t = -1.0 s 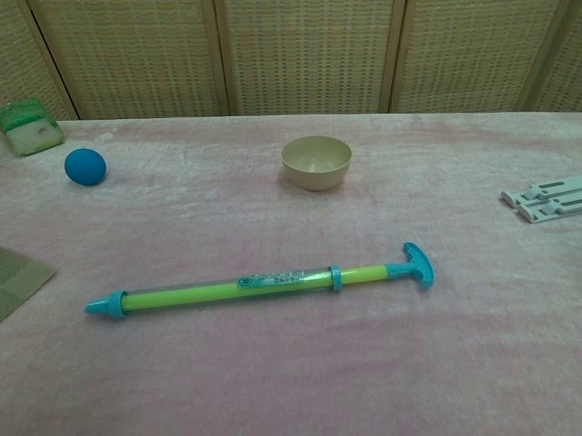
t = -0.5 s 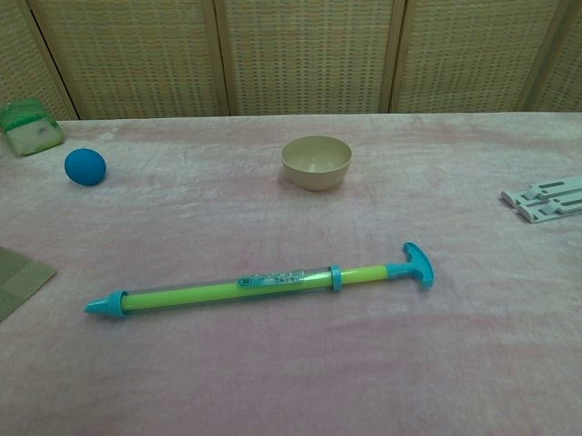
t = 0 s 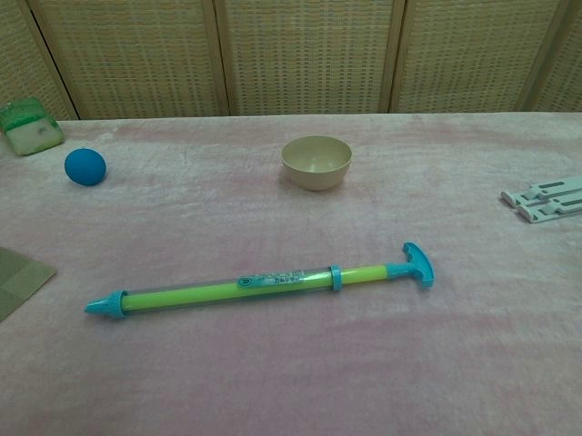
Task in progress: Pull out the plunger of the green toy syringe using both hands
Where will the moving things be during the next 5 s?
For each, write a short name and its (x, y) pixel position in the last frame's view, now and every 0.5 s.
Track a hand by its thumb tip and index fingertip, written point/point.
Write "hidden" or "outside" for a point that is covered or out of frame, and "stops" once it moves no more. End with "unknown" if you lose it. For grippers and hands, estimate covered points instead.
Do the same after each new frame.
green toy syringe with blue ends: (262, 285) (262, 285) (262, 285) (262, 285) (262, 285) (261, 286) (273, 282) (299, 263) (332, 237) (342, 209) (336, 192)
right robot hand: outside outside (472, 289)/(443, 235) (409, 285)/(392, 251) (384, 290)/(372, 264) (387, 290)/(379, 267) (398, 271)/(394, 254) (423, 228)/(416, 213) (446, 202)/(439, 187) (452, 179)/(445, 164) (447, 164)/(441, 148)

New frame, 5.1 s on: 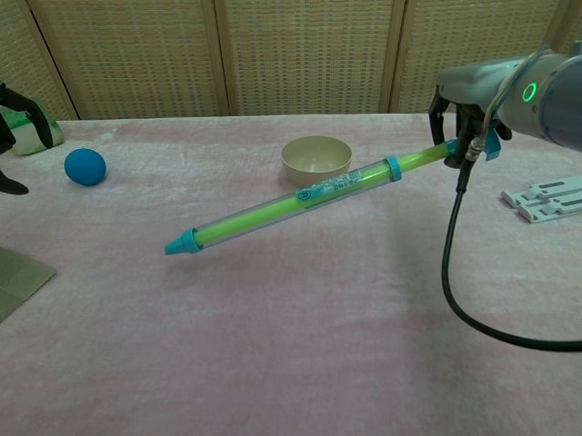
green toy syringe with blue ends: (334, 189) (331, 173) (319, 177) (313, 177) (312, 174) (312, 169) (310, 166) (312, 163) (316, 162) (320, 194) (322, 242)
left robot hand: (26, 191)/(49, 145) (90, 200)/(112, 166) (129, 212)/(149, 179) (153, 222)/(172, 189) (165, 223)/(181, 195) (166, 218)/(177, 195) (136, 209)/(146, 190) (99, 198)/(110, 180) (77, 193)/(87, 174) (59, 209)/(84, 168) (42, 229)/(89, 155)
right robot hand: (446, 162)/(439, 145) (444, 150)/(437, 134) (434, 153)/(428, 137) (430, 155)/(425, 138) (431, 154)/(426, 138) (434, 151)/(430, 135) (460, 150)/(457, 134) (500, 155)/(497, 137) (532, 157)/(529, 138) (556, 170)/(545, 141) (574, 193)/(553, 148)

